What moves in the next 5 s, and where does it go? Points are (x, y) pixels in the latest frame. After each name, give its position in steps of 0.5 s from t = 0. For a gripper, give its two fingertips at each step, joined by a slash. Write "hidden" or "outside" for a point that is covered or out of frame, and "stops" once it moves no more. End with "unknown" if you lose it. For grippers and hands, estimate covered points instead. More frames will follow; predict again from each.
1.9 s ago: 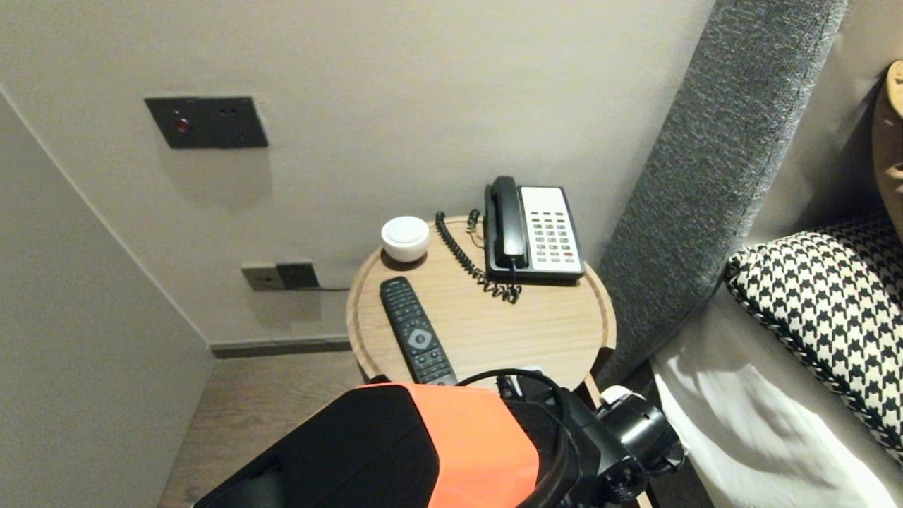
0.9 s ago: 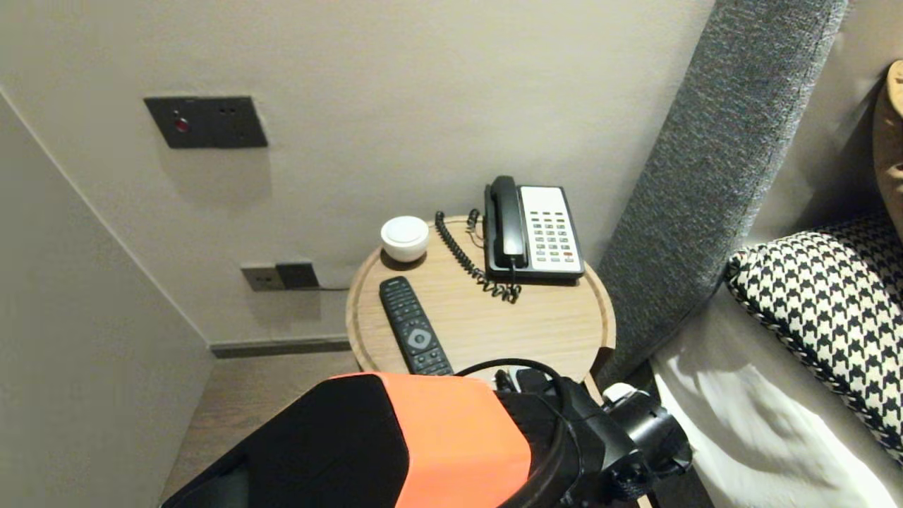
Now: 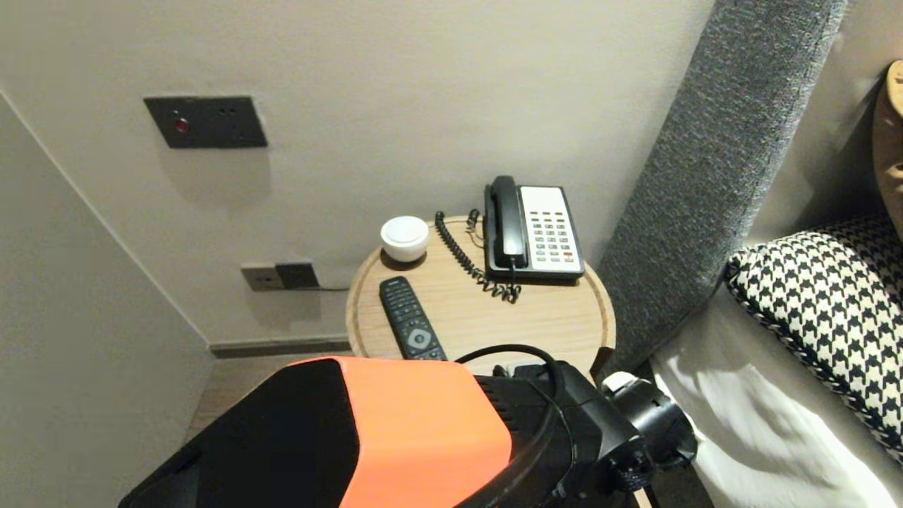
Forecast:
robot's left gripper: (511, 466)/(550, 462) (510, 469)/(548, 467) (508, 471)/(546, 469) (502, 466)/(540, 464) (500, 458)/(538, 456) (504, 475)/(543, 474) (507, 479)/(545, 479) (507, 479)/(547, 479) (522, 475)/(563, 479) (528, 479)/(569, 497) (534, 466)/(572, 493)

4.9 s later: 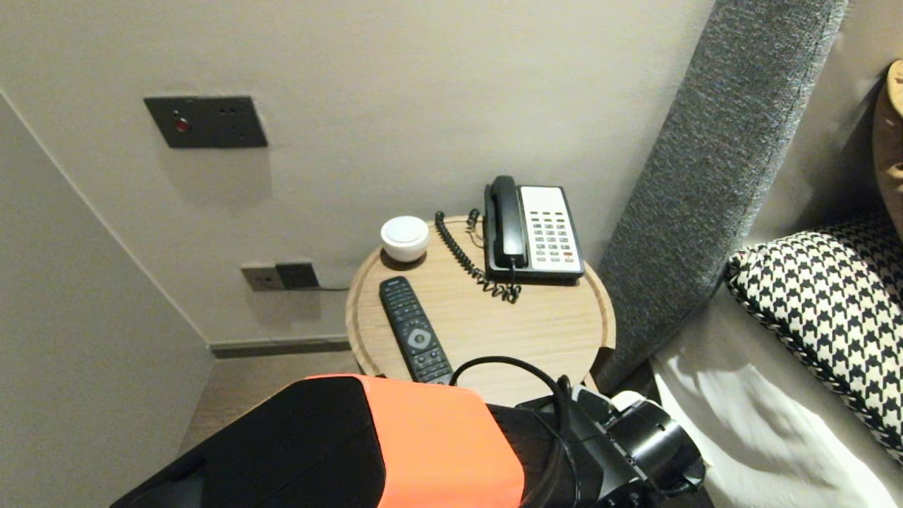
black remote with grey and coloured buttons: hidden hidden hidden hidden hidden hidden hidden (530, 309) (506, 289) (495, 309) (482, 332)
robot's left gripper: (531, 470)/(569, 495) (541, 461)/(579, 491) (551, 457)/(590, 488) (564, 441)/(607, 471) (577, 420)/(624, 449) (584, 389)/(635, 417) (550, 324)/(600, 342) (508, 276)/(553, 280) (488, 278)/(528, 271) (473, 294)/(508, 284) (462, 305)/(496, 294)

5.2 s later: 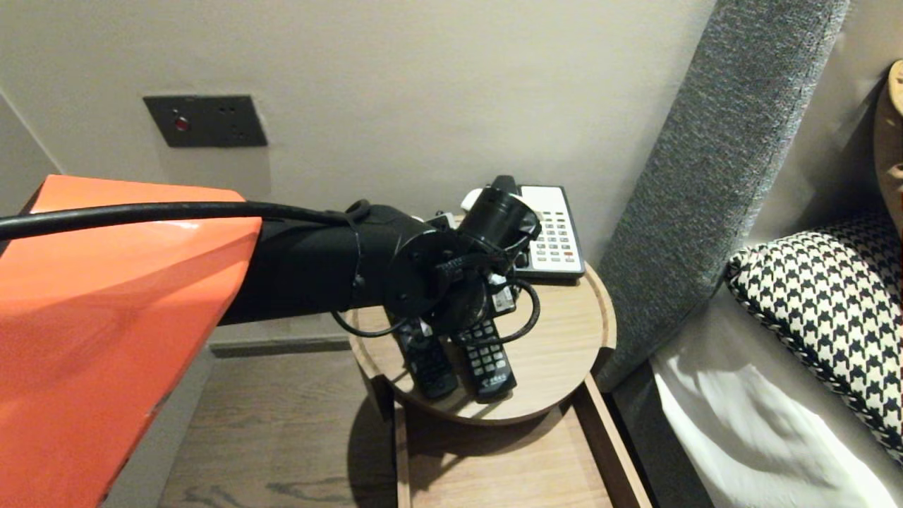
robot's left gripper: (458, 313)/(491, 303) (441, 325)/(474, 315) (442, 321)/(474, 312) (442, 329)/(475, 322) (439, 333)/(481, 325) (434, 315)/(495, 304) (414, 287)/(459, 277) (366, 345)/(368, 345) (329, 447)/(331, 447) outside outside

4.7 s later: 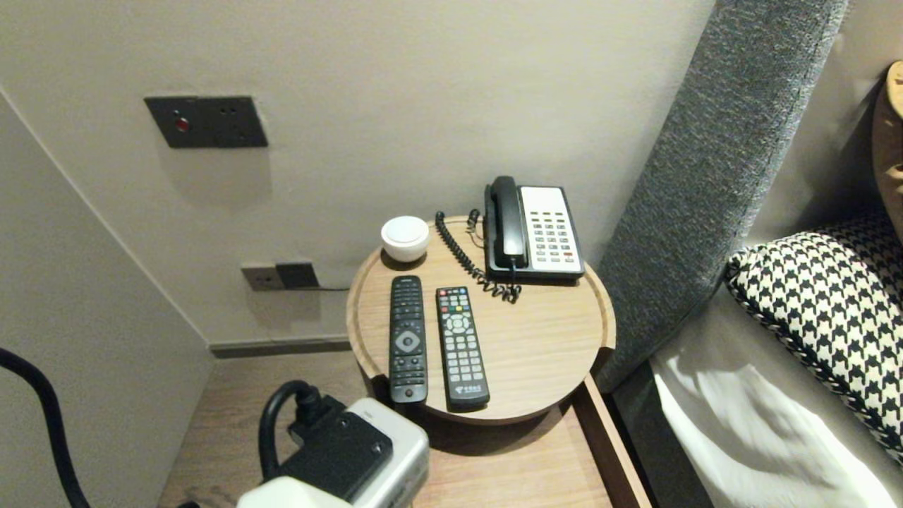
wooden drawer with curved front: (514, 483) (514, 483) (514, 483) (514, 483) (514, 483) (514, 483) (514, 483) (513, 481) (511, 472) (507, 456) (502, 435)
robot's left gripper: outside outside outside outside outside outside outside outside outside outside (387, 507)/(389, 507)

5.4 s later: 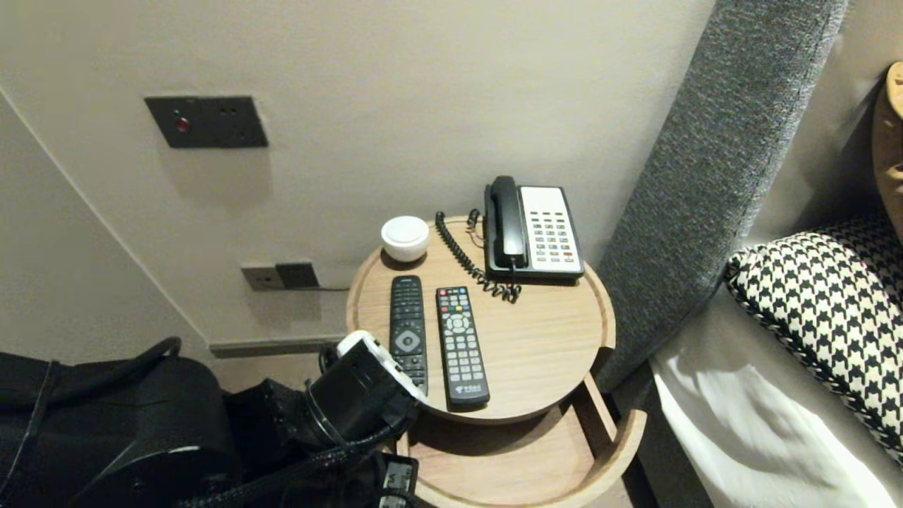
wooden drawer with curved front: (498, 419) (491, 393) (487, 376) stops
robot's left gripper: (392, 482)/(393, 482) (398, 444)/(399, 445) (399, 413)/(400, 413) (396, 406)/(397, 406) (362, 416)/(363, 416) (226, 391)/(228, 390) (77, 495)/(79, 495) outside outside outside outside

